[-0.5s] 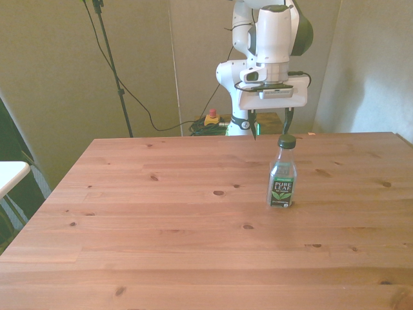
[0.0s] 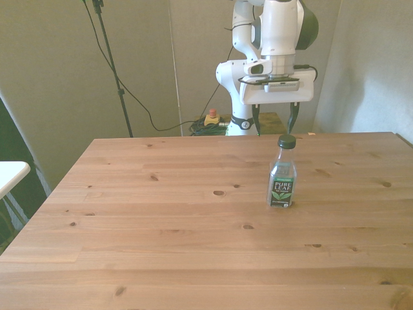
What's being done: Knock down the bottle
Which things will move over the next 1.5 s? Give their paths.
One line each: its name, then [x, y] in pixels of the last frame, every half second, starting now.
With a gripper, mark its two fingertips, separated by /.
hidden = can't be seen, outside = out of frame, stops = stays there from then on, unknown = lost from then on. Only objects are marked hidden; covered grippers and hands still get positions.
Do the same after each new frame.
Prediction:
white robot gripper with black fingers: [259, 136]/[288, 135] [270, 136]/[290, 136] [277, 144]/[285, 144] [284, 147]/[286, 147]

